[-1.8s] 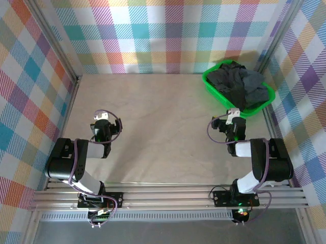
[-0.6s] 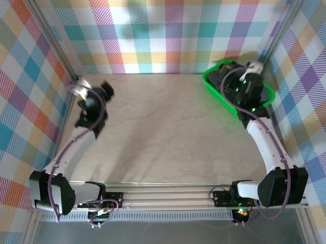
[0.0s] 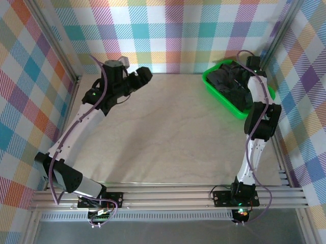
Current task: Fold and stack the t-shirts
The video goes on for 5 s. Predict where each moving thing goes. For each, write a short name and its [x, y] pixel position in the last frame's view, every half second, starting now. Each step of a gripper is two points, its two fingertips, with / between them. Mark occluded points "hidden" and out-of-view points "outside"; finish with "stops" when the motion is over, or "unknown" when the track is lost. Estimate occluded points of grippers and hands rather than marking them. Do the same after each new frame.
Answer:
dark grey t-shirt: [227, 82] [227, 82] [227, 84] [228, 85] [229, 86] [230, 87] [234, 81] [208, 83] [179, 100] [167, 120] [166, 120]
blue-grey t-shirt: [253, 87] [249, 86] [243, 81] [246, 86] [249, 92] [250, 93] hidden hidden [247, 90] stops
robot's left gripper: [137, 81]/[149, 73] [139, 85]/[151, 77] [145, 89]/[157, 82] [143, 91]/[155, 85] [146, 94]/[158, 87] [146, 94]/[158, 87] [146, 92]/[158, 86] [136, 92]/[149, 85] [96, 97]/[110, 86] [119, 128]/[129, 121] [141, 150]/[150, 142]
robot's right gripper: [237, 79]/[245, 86] [239, 79]/[239, 79] [249, 54]/[249, 55] [244, 84]/[248, 90] [235, 73]/[243, 82] [235, 88]/[238, 91] [239, 67]/[239, 67] [221, 11]/[221, 11] [123, 71]/[131, 69] [184, 90]/[191, 93] [206, 118]/[214, 122]

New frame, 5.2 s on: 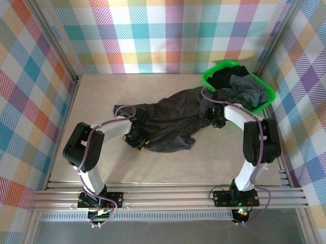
dark grey t-shirt: [166, 120] [159, 116] [152, 99] [145, 106] [147, 109] [151, 111] [154, 113] stops
robot's left gripper: [143, 148]/[146, 145] [130, 132]/[130, 132] [106, 92]/[106, 91] [84, 81]/[84, 81] [99, 79]/[104, 69] [111, 136]/[116, 128] [115, 156]/[120, 148] [115, 155]/[119, 149] [111, 154]/[116, 148] [106, 148]/[111, 141] [96, 144]/[102, 135]
robot's right gripper: [205, 120]/[214, 124] [201, 117]/[201, 117] [204, 81]/[204, 81] [215, 68]/[215, 68] [183, 49]/[192, 53] [197, 108]/[205, 112] [206, 126]/[213, 130] [209, 130]/[211, 132] [210, 132]/[215, 136] [205, 133]/[210, 138] [209, 134]/[210, 135]

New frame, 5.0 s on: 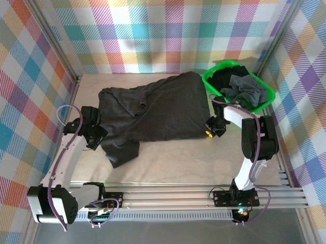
dark grey t-shirt: [154, 113] [155, 113] [155, 113] [147, 105] [139, 96] [143, 105] [139, 75] [143, 83] [147, 116] stops
robot's left gripper: [95, 144]/[102, 135] [96, 142]/[102, 134] [102, 144]/[107, 139] [96, 113]/[96, 113] [61, 70]/[61, 69] [50, 55]/[50, 55] [71, 41]/[71, 40] [77, 103]/[76, 101] [100, 143]/[103, 134] [105, 138]/[106, 134] [97, 134]/[99, 130]
robot's right gripper: [210, 134]/[210, 135] [216, 131]/[216, 131] [214, 130]/[214, 130] [204, 109]/[204, 109] [219, 64]/[219, 64] [223, 44]/[223, 44] [208, 29]/[208, 29] [229, 67]/[229, 67] [205, 110]/[213, 114] [193, 109]/[200, 111] [197, 114]/[203, 116]

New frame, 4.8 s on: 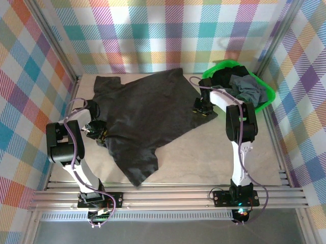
dark grey t-shirt: [147, 116] [144, 114] [143, 114] [143, 114] [143, 115] [143, 115] [143, 115] [143, 117] [145, 120] [146, 123] [147, 120]
robot's left gripper: [101, 139]/[103, 135] [93, 122]/[96, 117] [97, 138]/[102, 130] [112, 177]/[117, 169] [113, 173]/[113, 173] [113, 168]/[113, 168] [115, 168]/[116, 168] [114, 174]/[114, 174] [116, 178]/[116, 178] stops
robot's right gripper: [196, 111]/[202, 113] [195, 122]/[202, 125] [202, 117]/[211, 121] [204, 125]/[212, 131] [209, 128]/[216, 133] [209, 128]/[213, 130] [210, 129]/[211, 129] [214, 138]/[214, 138] [212, 145]/[219, 150] [210, 146]/[216, 151] [213, 151]/[213, 151]

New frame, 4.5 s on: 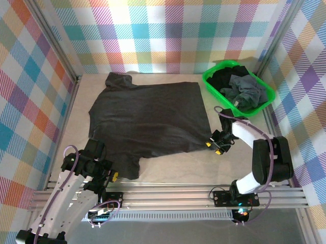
dark grey t-shirt: [146, 123] [147, 120] [148, 117] [149, 114] [148, 111] stops
robot's left gripper: [116, 177]/[116, 177] [116, 178]/[117, 178] [121, 154]/[121, 153] [112, 121]/[112, 121] [105, 116]/[105, 116] [102, 107]/[102, 107] [101, 104]/[101, 104] [93, 113]/[100, 104] [90, 151]/[93, 141] [93, 146]/[93, 139] [94, 145]/[94, 141]
robot's right gripper: [209, 146]/[216, 151] [213, 151]/[213, 151] [214, 141]/[214, 141] [210, 121]/[210, 121] [209, 116]/[209, 116] [208, 116]/[208, 116] [205, 112]/[205, 112] [202, 111]/[209, 115] [202, 125]/[210, 130] stops

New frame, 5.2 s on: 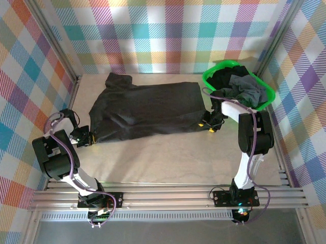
dark grey t-shirt: [147, 110] [147, 112] [147, 114] [149, 120] [151, 125] stops
robot's left gripper: [93, 142]/[93, 142] [91, 143]/[91, 142] [86, 142]/[86, 142] [86, 153]/[86, 153] [86, 160]/[87, 158] [93, 140]/[99, 133] [106, 153]/[110, 148] [99, 144]/[106, 138] [130, 124]/[138, 121] [132, 125]/[136, 124] [135, 126]/[135, 126]
robot's right gripper: [202, 125]/[209, 129] [205, 125]/[207, 126] [207, 125]/[207, 126] [213, 139]/[213, 139] [212, 145]/[219, 148] [213, 134]/[215, 135] [212, 137]/[215, 139] [209, 133]/[217, 137] [192, 118]/[200, 122] [190, 115]/[197, 119] [190, 115]/[197, 119]

